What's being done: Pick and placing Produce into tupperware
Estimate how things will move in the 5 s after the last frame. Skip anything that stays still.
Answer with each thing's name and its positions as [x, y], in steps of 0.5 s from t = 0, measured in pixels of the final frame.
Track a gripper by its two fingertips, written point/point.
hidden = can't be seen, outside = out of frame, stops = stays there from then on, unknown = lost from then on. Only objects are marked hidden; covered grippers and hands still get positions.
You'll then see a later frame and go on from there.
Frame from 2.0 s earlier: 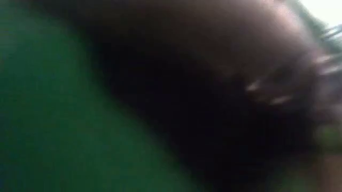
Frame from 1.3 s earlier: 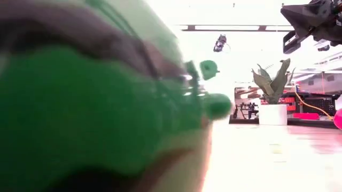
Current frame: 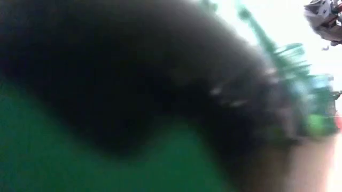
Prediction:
green striped toy watermelon: [150, 104] [168, 104] [139, 103] [110, 102] [91, 99] [108, 101] [143, 104] [156, 104] [128, 103] [103, 101] [102, 100]
black robot gripper: [281, 11]/[283, 7] outside outside [281, 11]/[283, 7] [281, 11]/[283, 7] [281, 11]/[283, 7] [281, 11]/[283, 7] [279, 15]/[281, 12] [276, 23]/[279, 19] [275, 26]/[278, 22] [275, 26]/[277, 22]

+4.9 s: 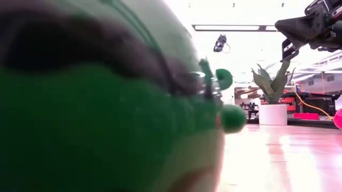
green striped toy watermelon: [98, 100] [119, 102] [133, 103] [148, 104] [130, 103] [114, 102] [115, 102] [128, 103] [133, 104] [121, 103] [112, 102]
black robot gripper: [275, 26]/[277, 22] [275, 26]/[277, 22] [275, 26]/[277, 22] [275, 26]/[277, 22] [278, 22]/[280, 19] [279, 17]/[281, 13] [274, 6]/[277, 4] outside outside outside outside

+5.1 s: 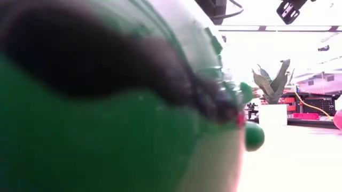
green striped toy watermelon: [111, 101] [121, 102] [130, 103] [124, 103] [127, 103] [124, 103] stops

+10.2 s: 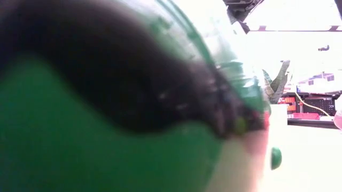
black robot gripper: outside outside outside outside outside outside outside outside [341, 75]/[341, 72] [340, 88]/[341, 85] [335, 99]/[340, 97]

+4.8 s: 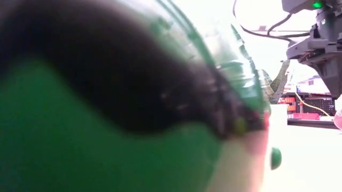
red toy fruit: [340, 119] [340, 119] [340, 119] [337, 119] [335, 119] [332, 119] [328, 119] [325, 119] [322, 119] [320, 118] [318, 118]
black robot gripper: [335, 99]/[339, 97] [336, 99]/[340, 97] [333, 98]/[341, 96] [330, 108]/[341, 106] [326, 119]/[341, 116] [321, 125]/[341, 122] [313, 127]/[341, 123] [305, 129]/[341, 123] [302, 130]/[340, 124] [301, 131]/[338, 124] [301, 132]/[336, 124]

